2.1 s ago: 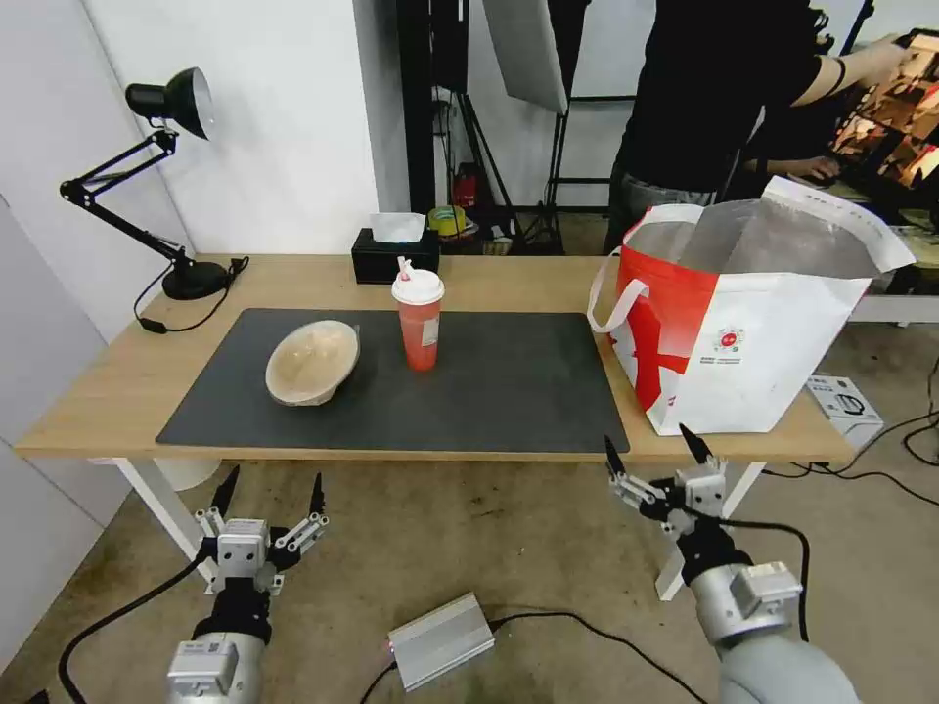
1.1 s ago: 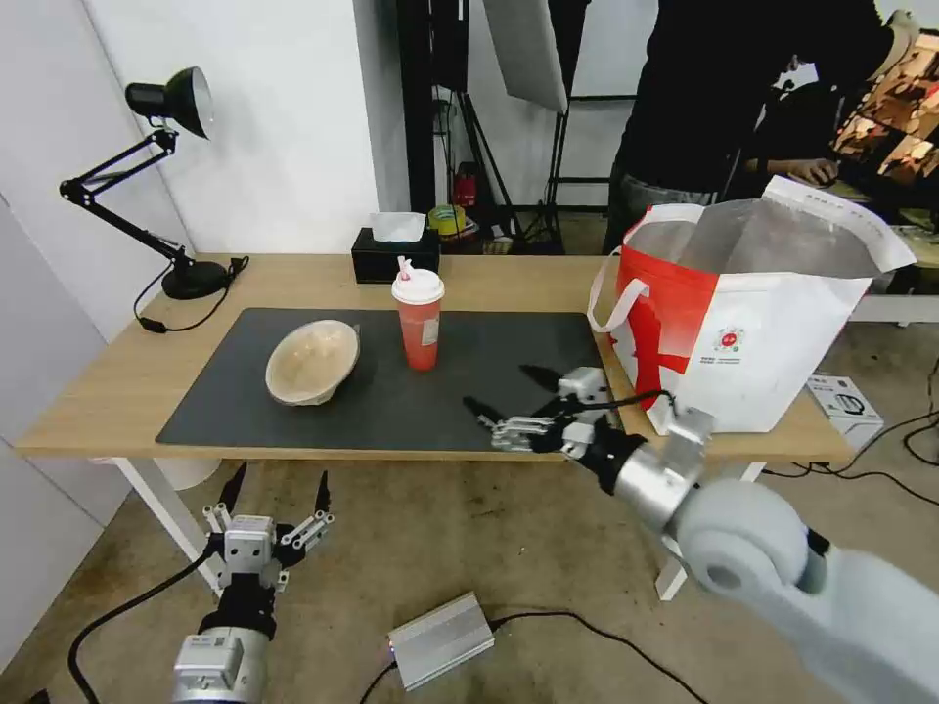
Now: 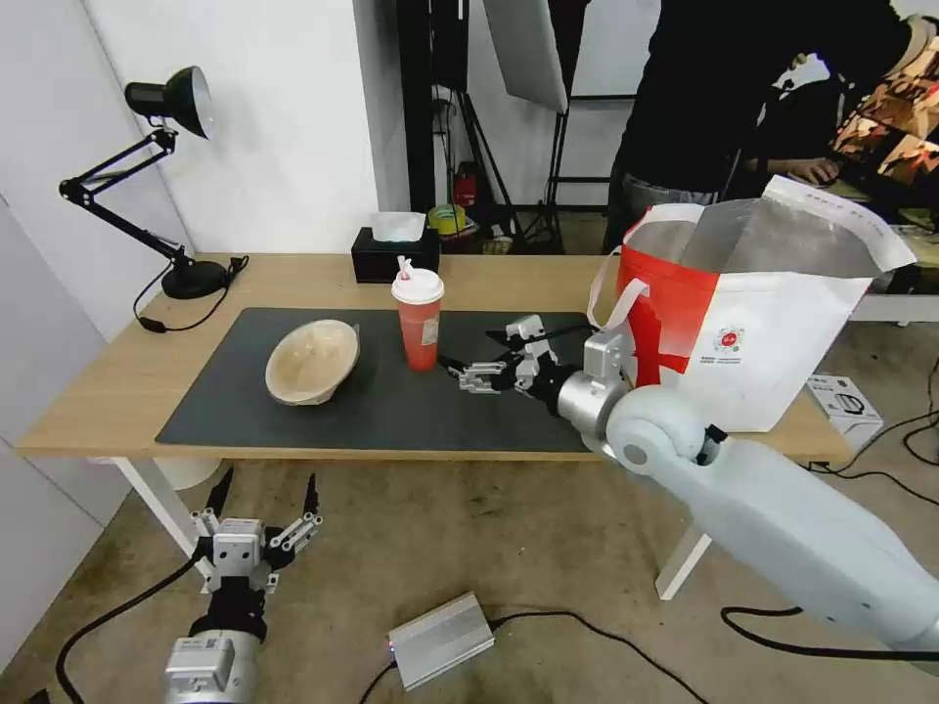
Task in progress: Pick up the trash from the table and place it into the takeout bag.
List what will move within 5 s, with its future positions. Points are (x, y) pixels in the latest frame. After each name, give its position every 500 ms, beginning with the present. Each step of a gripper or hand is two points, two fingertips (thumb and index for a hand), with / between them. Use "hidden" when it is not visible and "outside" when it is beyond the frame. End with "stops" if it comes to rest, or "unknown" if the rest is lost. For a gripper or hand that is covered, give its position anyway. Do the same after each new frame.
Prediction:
human hand on the right: (913, 18)/(932, 26) (916, 16)/(933, 26) (918, 21)/(935, 31) (921, 25)/(936, 36) (923, 28)/(937, 39) stops
human hand on the left: (820, 182)/(836, 176) (820, 182)/(836, 176) (820, 182)/(836, 176) (820, 181)/(836, 175) (813, 170)/(829, 165) (790, 171)/(804, 166) (774, 174)/(785, 170) (772, 175)/(783, 170) stops
robot's right gripper: (488, 333)/(440, 358) (473, 324)/(424, 347) (480, 327)/(431, 345) (490, 326)/(443, 340) (479, 319)/(432, 333) (478, 322)/(433, 337) (473, 321)/(427, 335) (470, 325)/(425, 339) (465, 326)/(421, 339) (463, 325)/(419, 338) (456, 325)/(412, 338)

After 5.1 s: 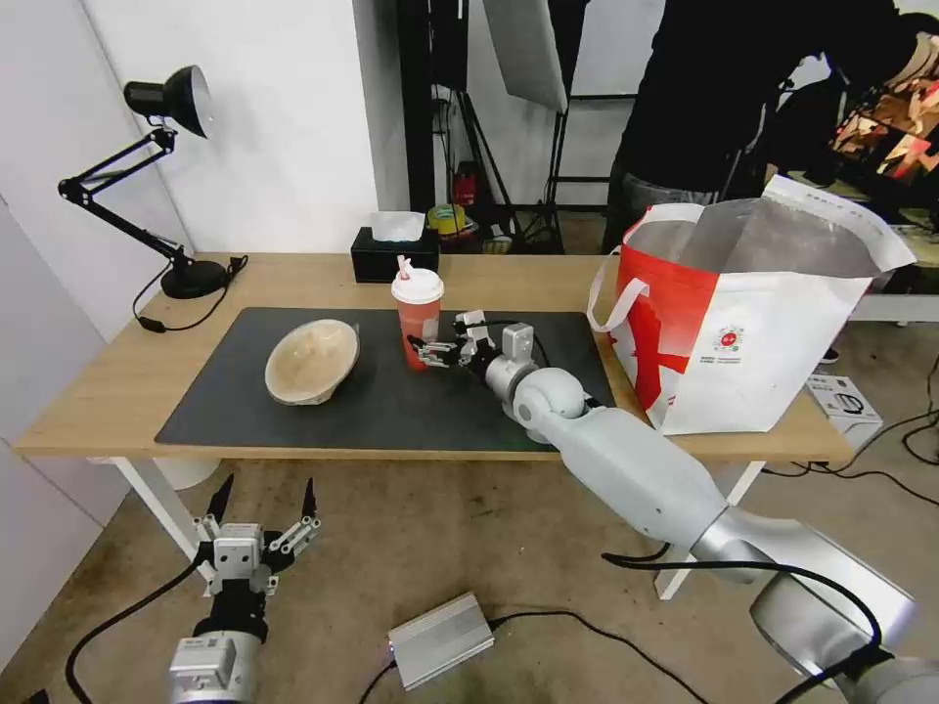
red drink cup with white lid: (420, 317) (420, 317) (420, 317) (420, 317) (425, 311) (431, 311) (435, 304) (431, 269) (421, 210) (464, 139) (541, 81)
human hand on the left: (769, 175)/(778, 170) (769, 173)/(779, 169) (786, 175)/(803, 173) (810, 161)/(826, 150) (819, 182)/(835, 176) (819, 182)/(835, 176) (819, 182)/(835, 177) (819, 183)/(835, 177) (819, 183)/(835, 177) (819, 183)/(835, 177) outside
robot's right gripper: (455, 325)/(411, 338) (448, 325)/(404, 338) (438, 324)/(394, 337) (437, 323)/(394, 335) (427, 324)/(407, 330) (423, 326)/(420, 327) (428, 323)/(426, 323) (418, 297)/(415, 297) (409, 233)/(407, 235) (456, 165)/(453, 167) (525, 118)/(523, 121)

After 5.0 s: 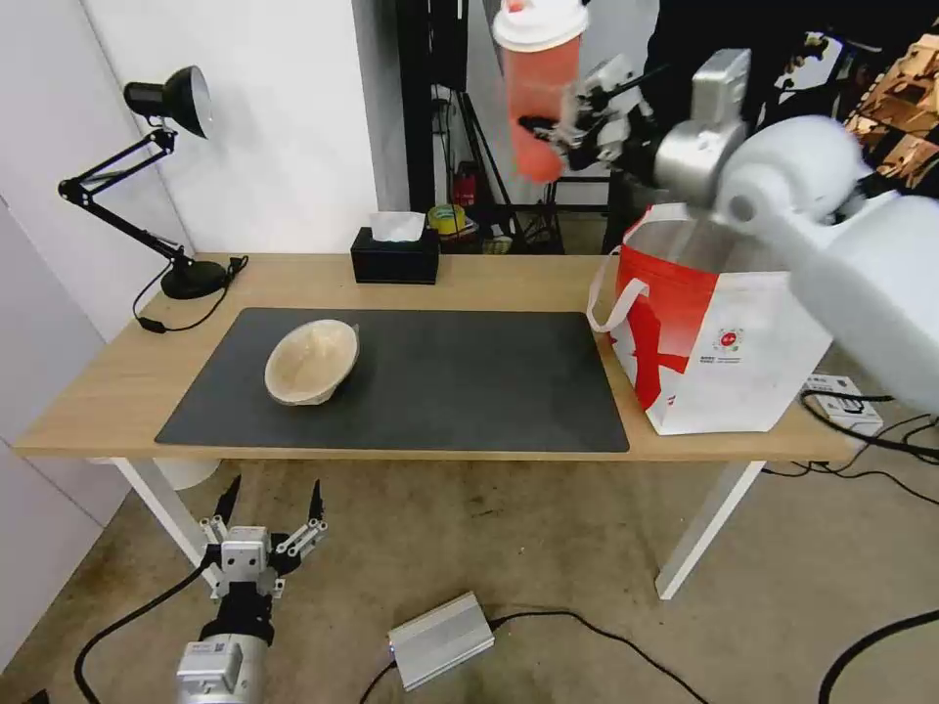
red drink cup with white lid: (541, 81) (638, 94) (682, 129) (726, 164) (748, 192) (744, 199) (739, 207) (740, 221) (741, 233) hidden hidden
robot's right gripper: (525, 118)/(523, 121) (619, 130)/(617, 133) (688, 151)/(686, 153) (727, 186)/(725, 188) (745, 214)/(743, 216) (748, 217)/(746, 220) (736, 224)/(735, 227) (741, 241)/(740, 243) (755, 237)/(743, 261) (772, 213)/(744, 268) (761, 166)/(724, 224)

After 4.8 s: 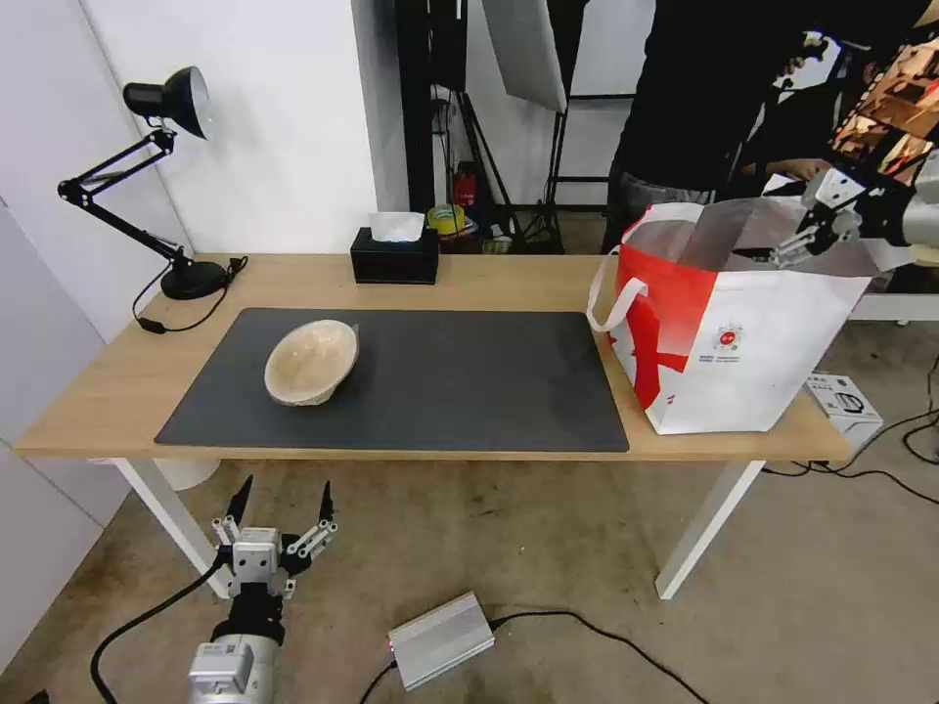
human hand on the right: outside outside outside outside outside outside (917, 3)/(936, 13) (913, 13)/(932, 26) (906, 29)/(925, 44) (900, 41)/(917, 56) (896, 49)/(910, 66)
robot's right gripper: (771, 196)/(739, 254) (750, 128)/(705, 185) (731, 60)/(668, 104) (714, 46)/(633, 71) (796, 93)/(704, 116) (782, 201)/(692, 219) (781, 281)/(689, 291) (778, 319)/(685, 328) (756, 373)/(673, 379) (722, 417)/(645, 421) (730, 444)/(651, 444)

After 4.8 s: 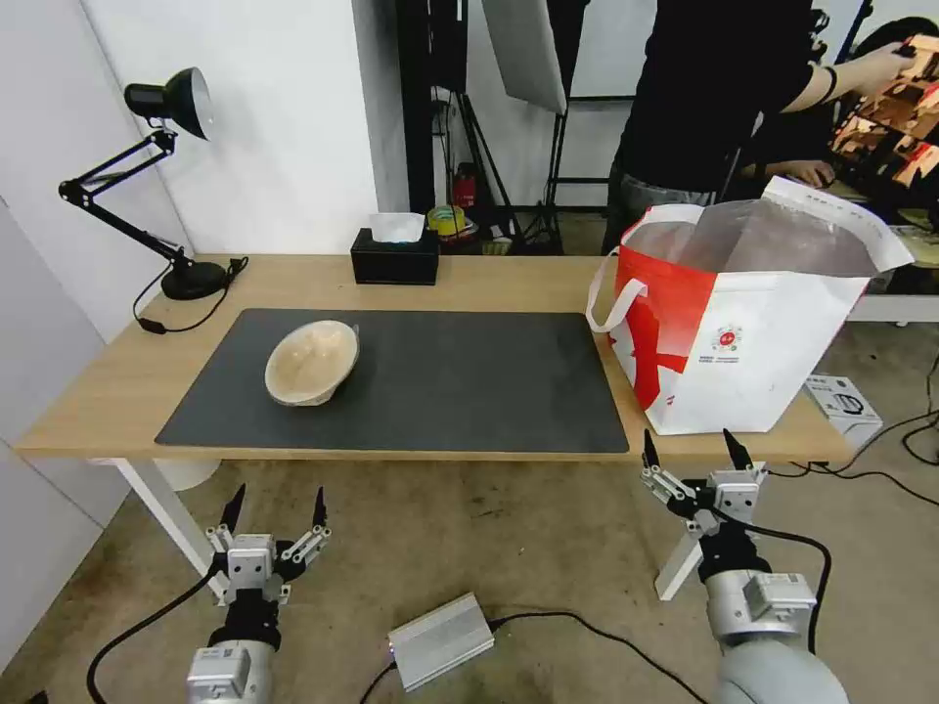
human hand on the right: (896, 45)/(913, 62) (895, 54)/(907, 72) (891, 60)/(906, 78) (886, 62)/(908, 79) (885, 63)/(905, 81) (887, 62)/(906, 80) stops
robot's left gripper: (241, 491)/(322, 492) (240, 491)/(321, 492) (236, 490)/(317, 491) (235, 488)/(317, 489) (234, 489)/(316, 489) (233, 488)/(315, 489) (232, 485)/(315, 485) (222, 478)/(308, 477) (220, 475)/(306, 474) (211, 456)/(302, 457) (209, 453)/(301, 455)
robot's right gripper: (725, 433)/(648, 434) (732, 456)/(655, 456) (719, 467)/(646, 471) (681, 463)/(613, 481) (682, 466)/(615, 484) (697, 468)/(627, 478) (706, 472)/(634, 478) (709, 467)/(636, 473) (717, 461)/(643, 465) stops

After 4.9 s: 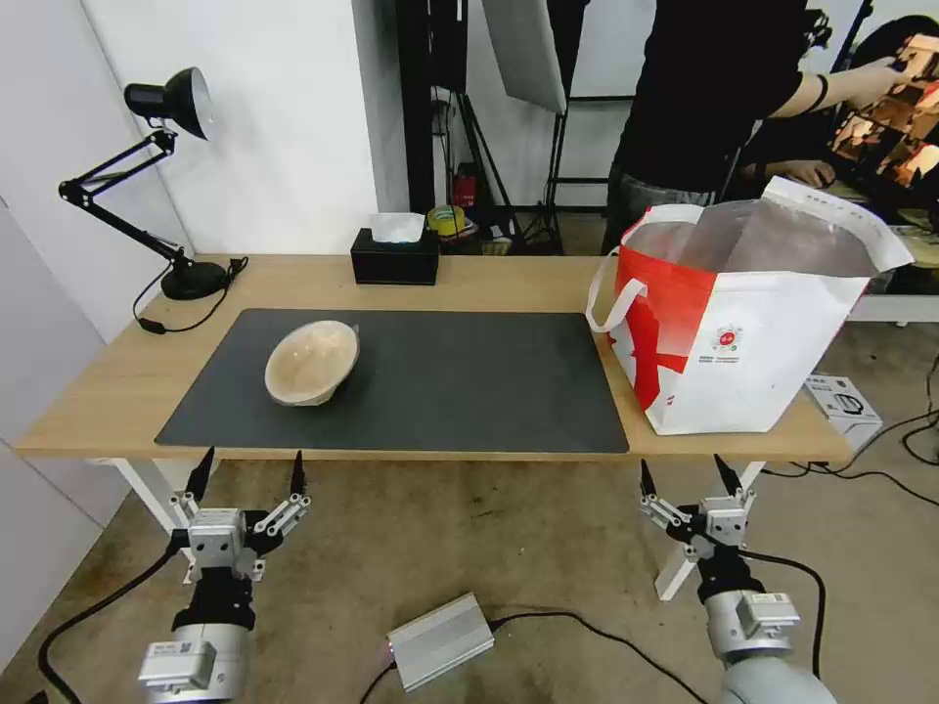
robot's left gripper: (210, 454)/(301, 456) (206, 446)/(300, 448) (202, 431)/(299, 435) (204, 413)/(304, 423) (258, 404)/(343, 439) (271, 404)/(343, 449) (264, 387)/(332, 432) (262, 379)/(328, 423) (252, 382)/(315, 424) (246, 380)/(305, 421) (242, 377)/(299, 418)
robot's right gripper: (718, 459)/(645, 463) (719, 468)/(646, 471) (717, 470)/(645, 473) (714, 468)/(643, 471) (702, 461)/(632, 466) (700, 461)/(629, 466) stops

